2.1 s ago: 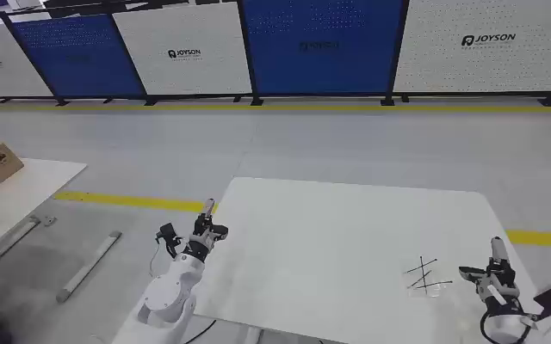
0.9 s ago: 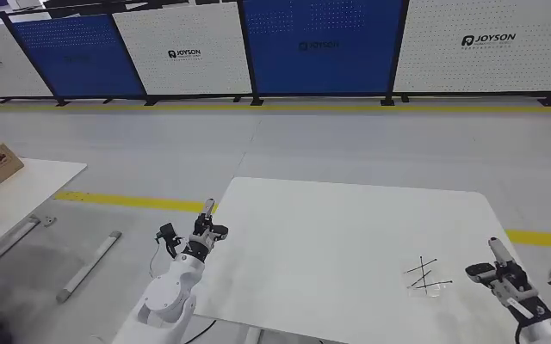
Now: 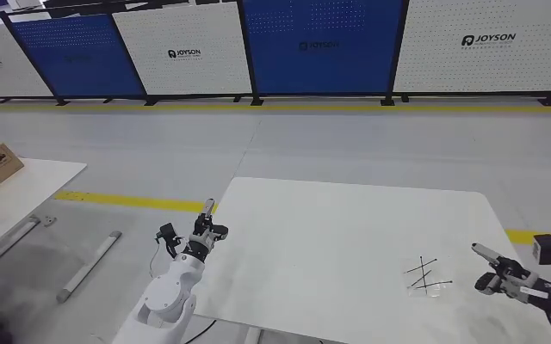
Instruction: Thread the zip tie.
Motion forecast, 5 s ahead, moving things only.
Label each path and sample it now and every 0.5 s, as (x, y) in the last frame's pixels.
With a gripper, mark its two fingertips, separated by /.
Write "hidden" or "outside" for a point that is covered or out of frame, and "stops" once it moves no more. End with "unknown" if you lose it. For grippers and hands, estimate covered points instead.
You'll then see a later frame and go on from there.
robot's right gripper: (474, 245)/(477, 281) (473, 257)/(479, 289) (457, 263)/(474, 294) (457, 263)/(474, 294) (454, 257)/(466, 284) (445, 260)/(462, 286) (437, 262)/(456, 288) (437, 266)/(455, 290) (440, 272)/(451, 288) (441, 275)/(448, 285) (443, 280)/(444, 282)

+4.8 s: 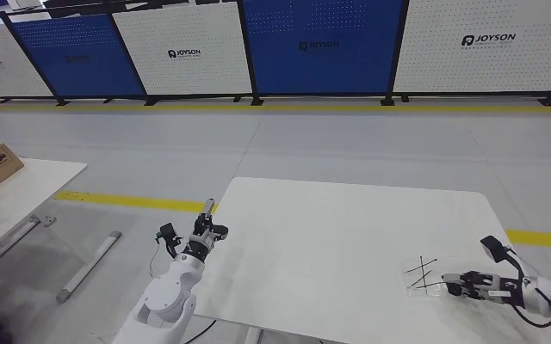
black zip tie: (433, 285) (435, 282) (438, 281) (434, 263) (419, 251) (415, 249) (398, 247) (376, 244) (355, 242) (346, 245) (337, 249)
robot's left gripper: (222, 226)/(211, 197) (222, 226)/(211, 197) (222, 226)/(211, 197) (222, 226)/(211, 197) (222, 226)/(211, 197) (254, 229)/(248, 199) (266, 236)/(265, 205) (279, 247)/(282, 215) (294, 257)/(292, 224) (298, 249)/(293, 218) (309, 255)/(308, 225)
robot's right gripper: (441, 277)/(447, 285) (446, 277)/(446, 277) (452, 276)/(452, 276) (453, 263)/(453, 263) (431, 245)/(431, 246) (431, 245)/(431, 246) (430, 234)/(429, 234) (378, 236)/(378, 236) (365, 240)/(365, 240) (349, 244)/(349, 244) (347, 246)/(347, 246)

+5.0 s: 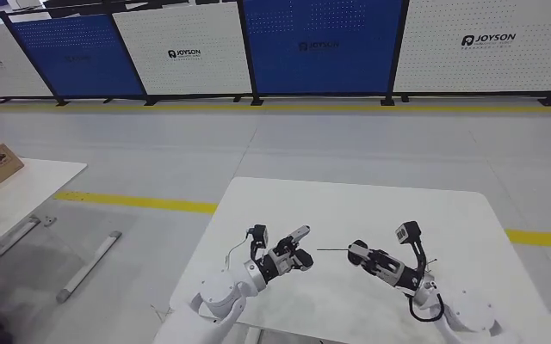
robot's left gripper: (309, 255)/(308, 225) (310, 255)/(309, 224) (310, 255)/(309, 224) (310, 255)/(309, 224) (310, 255)/(309, 224) (310, 255)/(309, 224) (310, 255)/(309, 224) (323, 260)/(319, 225) (327, 257)/(323, 227) (328, 253)/(326, 228) (333, 244)/(333, 243)
robot's right gripper: (347, 246)/(347, 246) (347, 246)/(347, 246) (336, 244)/(336, 244) (339, 241)/(339, 241) (343, 238)/(343, 238) (343, 249)/(343, 249) stops

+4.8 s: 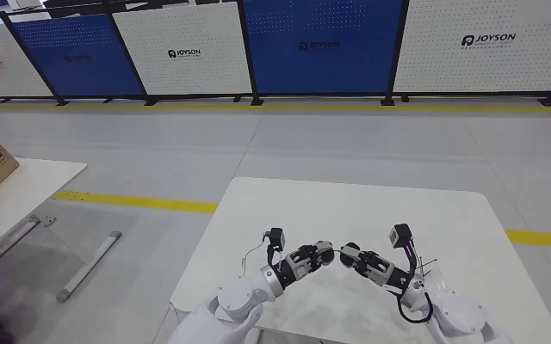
black zip tie: (329, 250) (329, 250) (329, 250) (329, 251) (329, 251) (326, 250) (327, 247) (325, 221) (326, 223) (326, 233) (327, 243)
robot's left gripper: (332, 245)/(332, 240) (333, 245)/(333, 244) (333, 245)/(333, 244) (333, 250)/(333, 242) (334, 247)/(334, 246) (329, 247)/(329, 247) (334, 246)/(334, 246) (326, 216)/(326, 216) (326, 213)/(326, 213) (314, 216)/(314, 216) (330, 239)/(330, 238)
robot's right gripper: (340, 248)/(340, 248) (340, 248)/(340, 248) (340, 248)/(340, 248) (340, 248)/(340, 248) (340, 247)/(340, 248) (384, 245)/(366, 264) stops

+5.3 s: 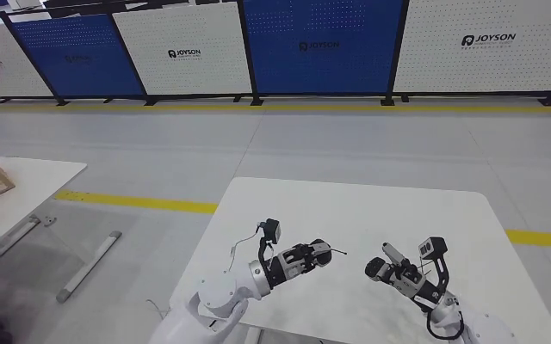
black zip tie: (327, 249) (319, 242) (310, 234) (301, 227) (312, 238) (322, 250) stops
robot's left gripper: (331, 245)/(331, 244) (326, 248)/(327, 248) (327, 244)/(327, 244) (304, 222)/(304, 222) (317, 236)/(317, 236) (324, 246)/(324, 245) stops
robot's right gripper: (385, 245)/(367, 264) (385, 245)/(367, 264) (385, 245)/(367, 264) (385, 245)/(367, 264) (385, 245)/(367, 264) (385, 244)/(367, 264) (411, 236)/(405, 264) (411, 236)/(406, 264) (413, 235)/(437, 264) (412, 242)/(440, 262) (405, 256)/(448, 264)

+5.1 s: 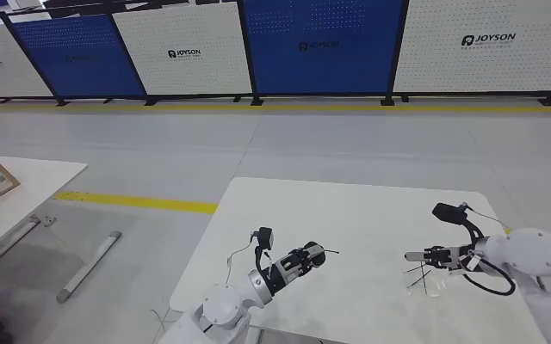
black zip tie: (424, 275) (424, 275) (424, 275) (424, 275) (424, 275) (424, 275) (424, 275) (424, 275) (423, 276) (421, 262) (420, 268)
robot's right gripper: (405, 256)/(448, 264) (404, 258)/(446, 264) (396, 267)/(440, 271) (400, 264)/(444, 274) (414, 272)/(431, 276) (416, 272)/(431, 276) (413, 272)/(428, 277) (412, 273)/(426, 276) (419, 275)/(419, 275) (417, 262)/(417, 262) (417, 267)/(417, 267)

